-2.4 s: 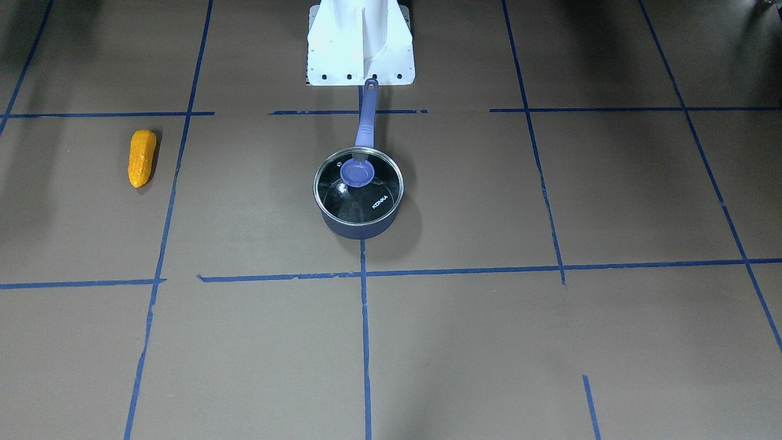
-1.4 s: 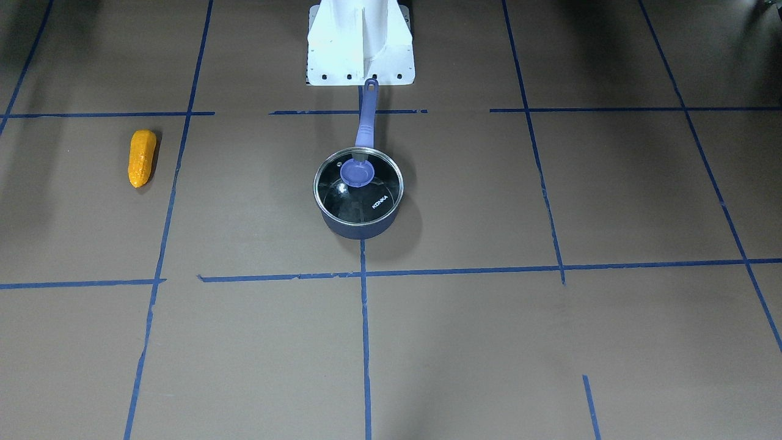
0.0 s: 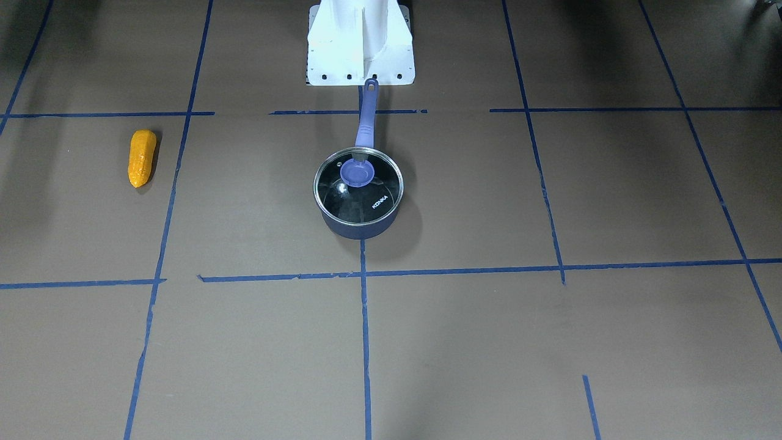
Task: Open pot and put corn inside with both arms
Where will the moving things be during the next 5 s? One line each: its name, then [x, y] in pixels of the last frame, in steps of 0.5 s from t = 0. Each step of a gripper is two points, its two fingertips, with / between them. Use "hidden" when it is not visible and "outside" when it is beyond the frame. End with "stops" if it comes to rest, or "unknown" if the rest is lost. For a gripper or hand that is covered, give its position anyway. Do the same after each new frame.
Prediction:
glass lid with blue knob: [358, 185] [358, 185] [358, 185] [358, 185] [358, 185] [358, 185] [358, 185] [358, 185] [360, 184] [387, 183] [456, 183]
robot's left gripper: outside/[780, 105] outside/[780, 107] [777, 132]/[731, 124] [634, 151]/[588, 144] [465, 152]/[419, 147] [396, 169]/[348, 165] [380, 172]/[333, 168] [379, 182]/[334, 179] [374, 182]/[342, 180] [441, 164]/[406, 160] [527, 169]/[496, 162]

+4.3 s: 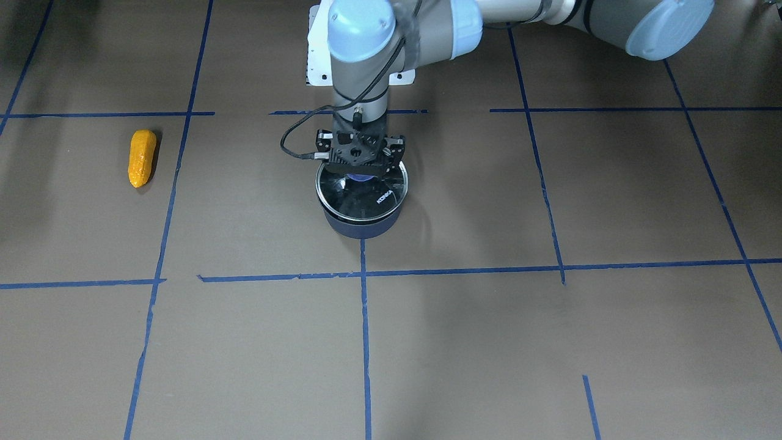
glass lid with blue knob: [362, 183] [430, 183] [499, 182] [509, 181] stops
yellow corn cob: [142, 158] [142, 158] [142, 158] [142, 158] [142, 158] [142, 158] [142, 158] [142, 158] [149, 157] [183, 155] [230, 157]
robot's left gripper: [397, 173]/[363, 170] [506, 162]/[473, 157] [531, 178]/[502, 172] [524, 178]/[495, 171] [551, 173]/[509, 163] [604, 151]/[561, 145] [610, 148]/[568, 142] [611, 148]/[568, 142] [610, 148]/[568, 142] [612, 146]/[569, 140] [616, 142]/[573, 137]
robot's right gripper: outside outside outside outside [13, 156]/outside [106, 164]/[65, 170] [167, 159]/[127, 163] [171, 159]/[135, 162] [159, 161]/[138, 162] [178, 152]/[162, 154] [297, 151]/[280, 152]

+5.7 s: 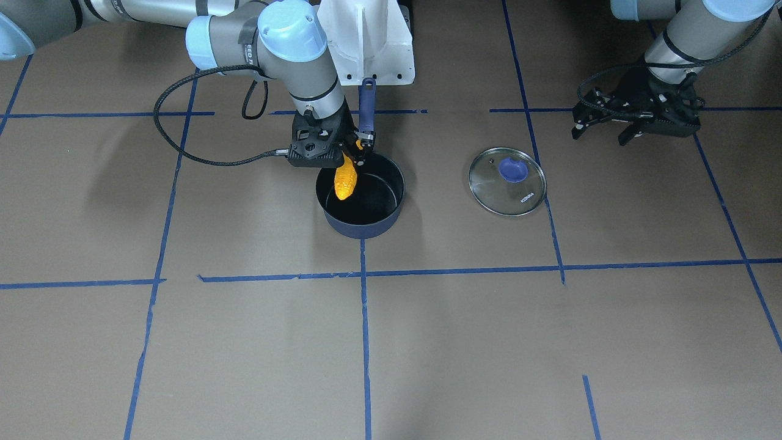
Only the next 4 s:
yellow corn cob: [347, 172] [348, 175] [349, 180] [350, 187] [351, 193] stops
robot's left gripper: [616, 142]/[574, 137] [617, 142]/[574, 137] [624, 142]/[582, 137] [689, 142]/[642, 132] outside/[740, 108] outside/[757, 90] outside/[755, 96] outside/[750, 94] outside/[749, 94]
robot's right gripper: [363, 170]/[345, 170] [368, 173]/[340, 172] [340, 167]/[296, 166] [170, 157]/[122, 161] outside outside stops

